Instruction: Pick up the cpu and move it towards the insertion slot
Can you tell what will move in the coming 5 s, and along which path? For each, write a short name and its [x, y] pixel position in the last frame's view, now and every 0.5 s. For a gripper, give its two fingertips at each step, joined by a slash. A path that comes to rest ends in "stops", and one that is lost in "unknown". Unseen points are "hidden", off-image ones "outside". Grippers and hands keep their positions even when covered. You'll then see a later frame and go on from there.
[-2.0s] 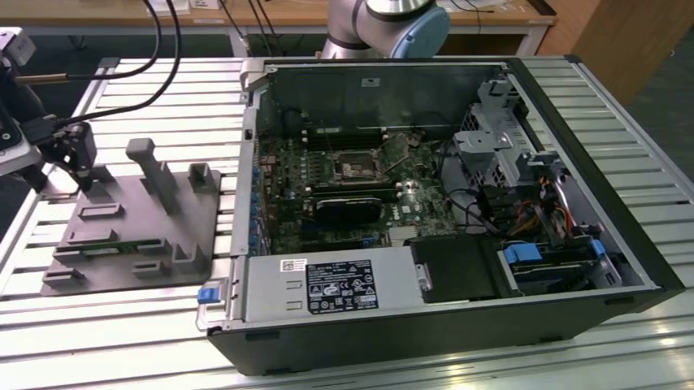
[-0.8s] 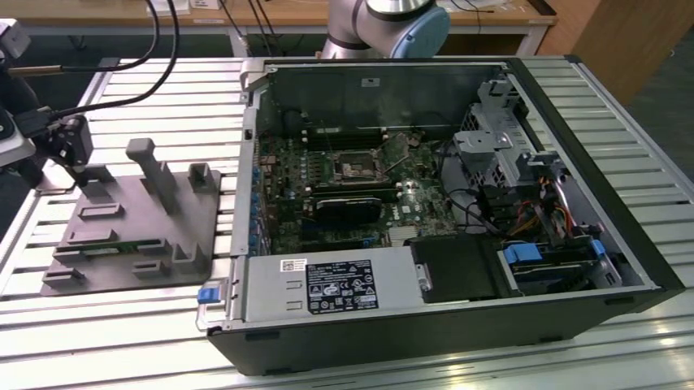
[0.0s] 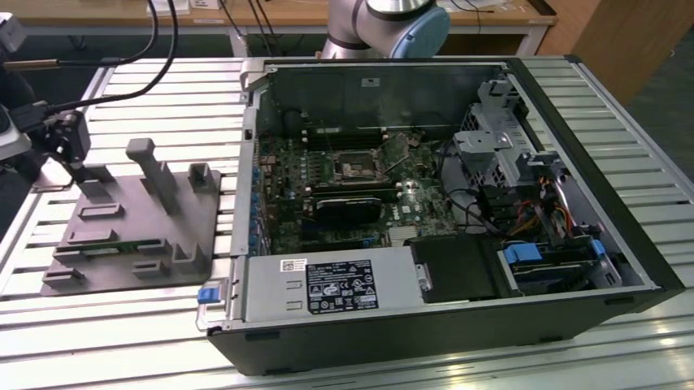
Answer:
silver CPU chip: [52, 175] [50, 173] [48, 172] [47, 170] [46, 167] [43, 165] [41, 162] [38, 159] [35, 156] [33, 154] [30, 151]
gripper: [81, 180]/[44, 182] [80, 178]/[42, 180] [78, 176]/[40, 178] [77, 174]/[38, 176] [75, 171]/[36, 173] [73, 169]/[34, 171] [71, 167]/[32, 169] [69, 164]/[29, 166] [66, 160]/[26, 162] [64, 158]/[24, 160] [62, 156]/[22, 158]

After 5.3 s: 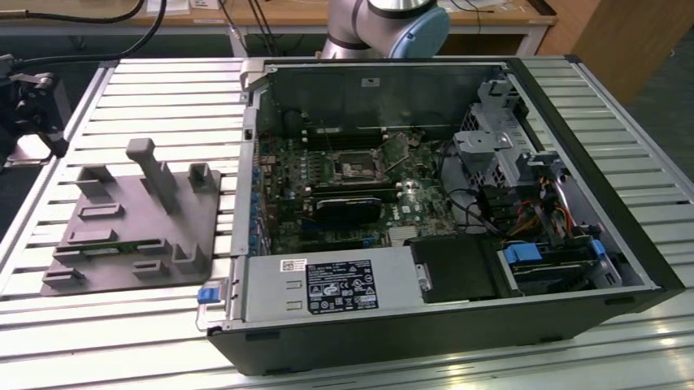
silver CPU chip: [28, 149] [26, 148] [24, 145] [21, 142] [18, 138] [14, 134] [11, 129] [7, 124] [4, 120] [1, 115] [0, 111]
gripper: [61, 154]/[21, 156] [60, 152]/[19, 154] [58, 151]/[17, 152] [56, 148]/[14, 150] [52, 143]/[10, 145] [48, 139]/[5, 141] [45, 134]/[1, 136] [41, 130]/outside [38, 126]/outside [34, 122]/outside [31, 118]/outside

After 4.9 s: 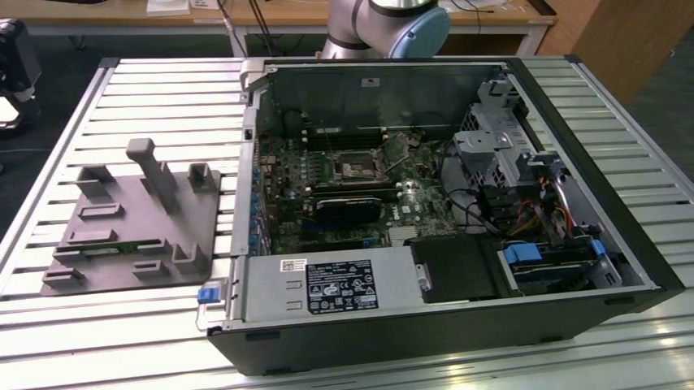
silver CPU chip: [0, 112] [0, 108] [0, 105] hidden hidden hidden hidden hidden hidden hidden [11, 71]
gripper: [32, 119]/outside [29, 115]/outside [26, 111]/outside [21, 106]/outside [15, 98]/outside [8, 89]/outside [1, 80]/outside [10, 80]/outside [20, 80]/outside [35, 80]/outside [49, 80]/outside

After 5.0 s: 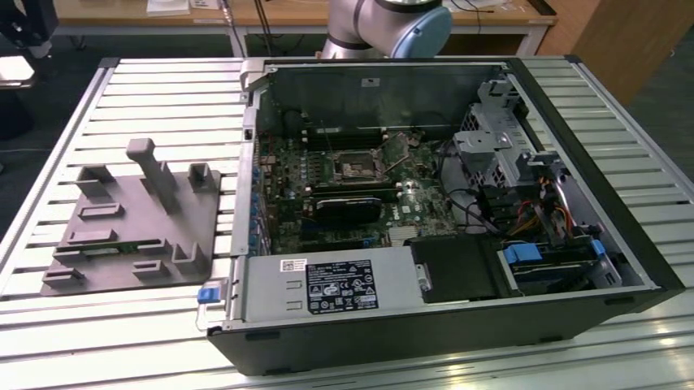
silver CPU chip: [11, 71] [20, 71] [29, 71] [35, 71] [42, 71] [47, 71] [51, 71] [58, 71] [67, 71] [77, 71] [86, 71]
gripper: [49, 80]/outside [58, 80]/[9, 81] [65, 80]/[16, 81] [73, 80]/[24, 81] [78, 80]/[29, 81] [82, 80]/[33, 81] [86, 80]/[38, 81] [94, 80]/[46, 81] [102, 79]/[54, 81] [110, 79]/[63, 80] [118, 79]/[71, 80]

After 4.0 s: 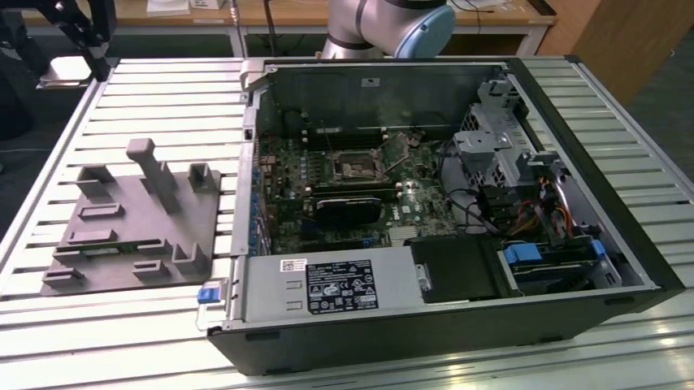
silver CPU chip: [67, 71] [77, 71] [86, 71] [95, 71] [105, 70] [114, 70] [121, 70] [128, 70] [135, 70] [142, 70] [148, 70]
gripper: [102, 79]/[54, 81] [110, 79]/[63, 80] [118, 79]/[71, 80] [128, 79]/[81, 80] [137, 79]/[90, 80] [144, 79]/[97, 80] [151, 79]/[104, 80] [158, 79]/[112, 80] [165, 79]/[119, 80] [172, 78]/[126, 79] [179, 78]/[133, 79]

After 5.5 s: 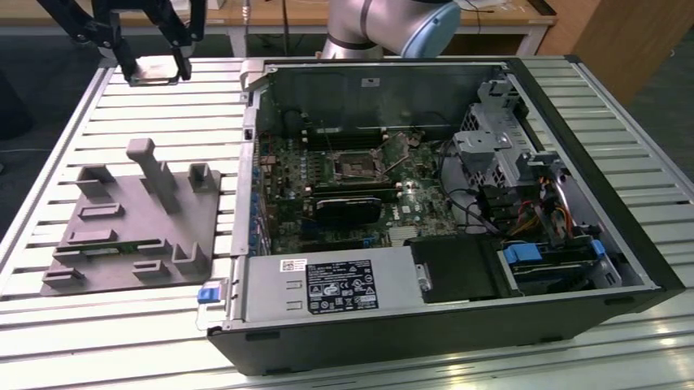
silver CPU chip: [155, 70] [163, 70] [170, 69] [178, 69] [184, 69] [190, 69] [196, 69] [202, 69] [209, 69] [215, 68] [223, 68]
gripper: [185, 78]/[139, 79] [192, 78]/[146, 79] [199, 78]/[154, 79] [205, 78]/[160, 79] [211, 78]/[166, 79] [218, 78]/[173, 79] [224, 78]/[179, 79] [229, 78]/[185, 79] [235, 78]/[191, 78] [242, 77]/[198, 78] [248, 77]/[204, 78]

